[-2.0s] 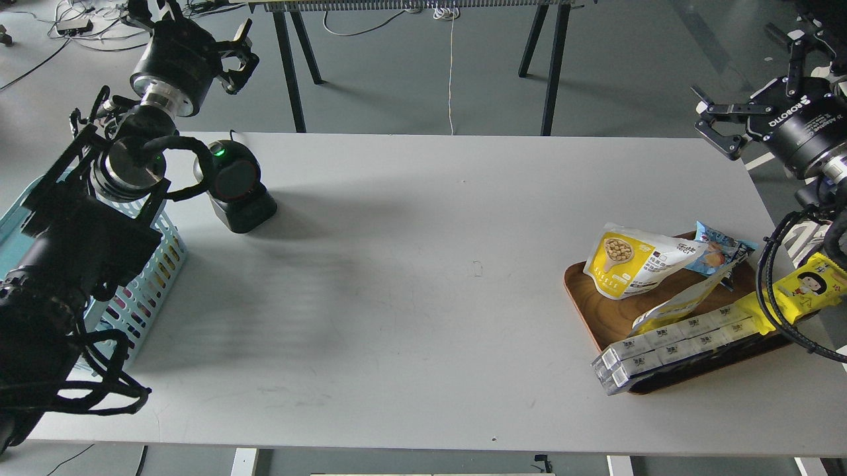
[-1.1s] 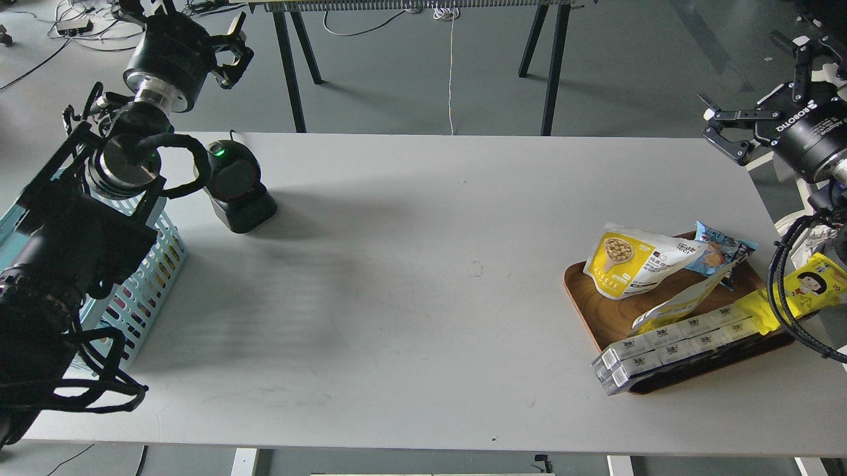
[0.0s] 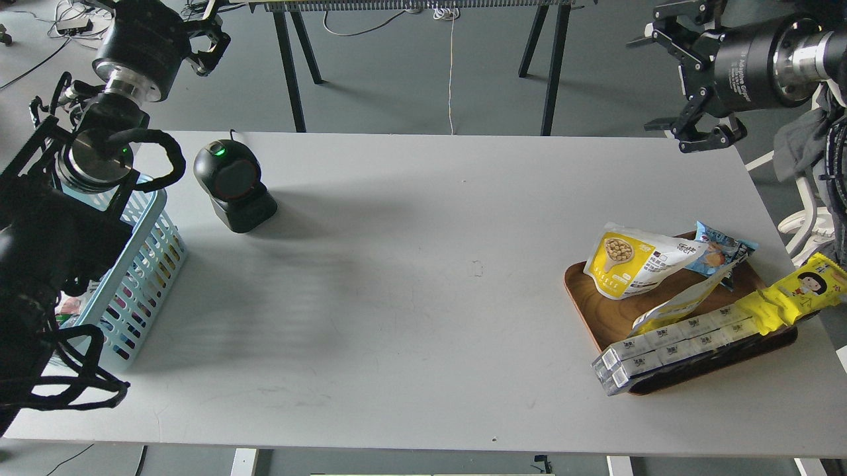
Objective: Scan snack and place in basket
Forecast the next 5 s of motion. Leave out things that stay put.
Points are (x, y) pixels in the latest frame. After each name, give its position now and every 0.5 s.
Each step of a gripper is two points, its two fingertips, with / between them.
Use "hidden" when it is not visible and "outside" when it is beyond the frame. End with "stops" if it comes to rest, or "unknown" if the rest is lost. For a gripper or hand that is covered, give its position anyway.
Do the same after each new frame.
yellow and white snack pouch: (638, 260) (638, 260) (638, 260) (638, 260) (638, 260) (631, 260) (611, 210) (516, 193) (413, 230) (404, 244) (402, 235)
robot's right gripper: (647, 46)/(662, 119) (651, 97)/(667, 174) (655, 175)/(664, 243) (641, 194)/(646, 255) (651, 227)/(652, 252) (646, 241)/(646, 242) (634, 192)/(634, 192) (544, 160)/(544, 160) (435, 197)/(435, 198) (426, 200)/(432, 240) (448, 136)/(451, 197)

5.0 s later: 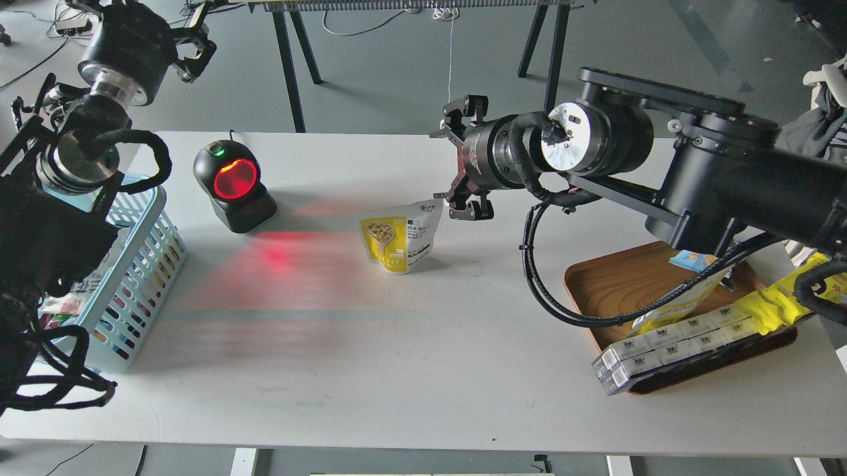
yellow and white snack pouch: (402, 235) (402, 235) (402, 235) (402, 235) (402, 235) (402, 235) (404, 235) (395, 212) (354, 216) (336, 193) (310, 180)
robot's left gripper: outside/(203, 18) outside outside (306, 117)/(255, 73) (394, 200)/(360, 146) (411, 213)/(381, 172) (401, 199)/(400, 199) (391, 191)/(390, 191) (352, 172)/(351, 171) (305, 170)/(304, 168) (300, 132)/(298, 132)
robot's right gripper: (446, 138)/(449, 199) (622, 14)/(592, 78) (692, 31)/(636, 80) (726, 59)/(666, 99) (722, 65)/(664, 104) (720, 66)/(662, 106) (720, 68)/(662, 107) (712, 69)/(655, 108) (712, 58)/(654, 98) stops

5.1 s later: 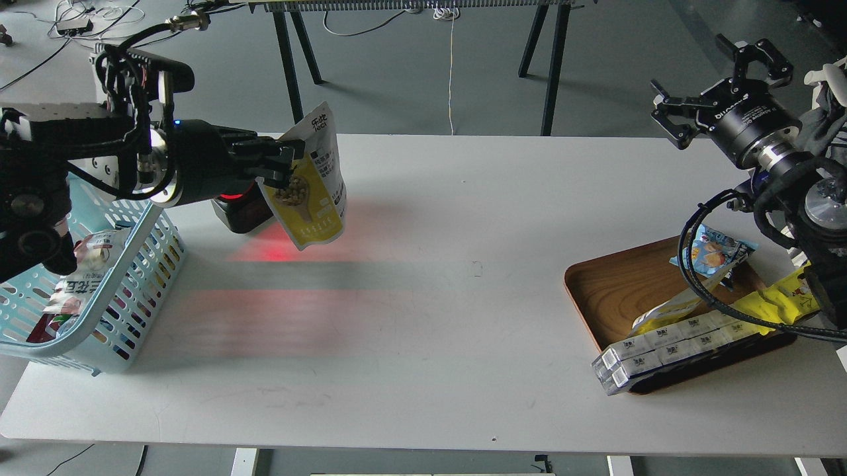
yellow and white snack pouch: (306, 180) (306, 217) (325, 229) (347, 212) (357, 188) (359, 168) (344, 180) (264, 88) (113, 95) (31, 155) (12, 226)
robot's left gripper: (294, 134)/(293, 133) (291, 174)/(290, 173) (314, 190)/(314, 189) (336, 175)/(335, 175) (342, 137)/(341, 137) (332, 131)/(331, 130) (318, 146)/(317, 146) (227, 42)/(226, 41) (61, 41)/(60, 40) outside outside

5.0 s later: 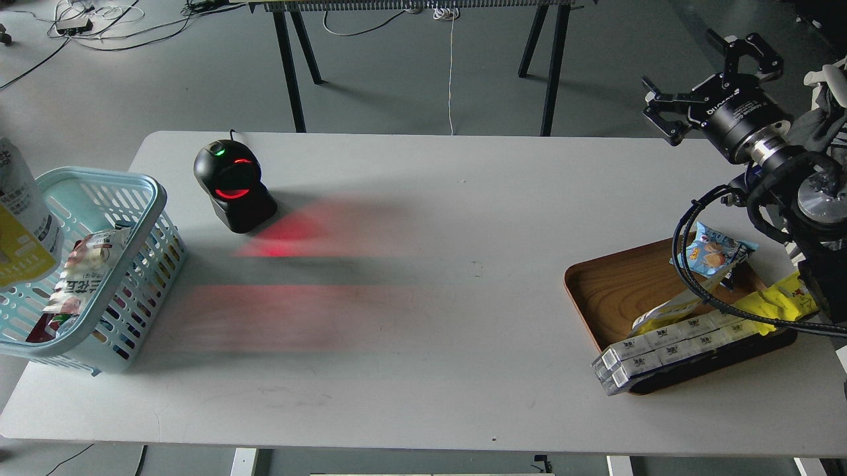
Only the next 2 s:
yellow and white snack pouch: (11, 221) (20, 278) (20, 290) stops
robot's left gripper: outside outside outside outside outside/(110, 19)
robot's right gripper: (700, 51)/(644, 93) (691, 55)/(636, 97) (690, 55)/(635, 97) (683, 47)/(627, 91) (660, 45)/(608, 93)

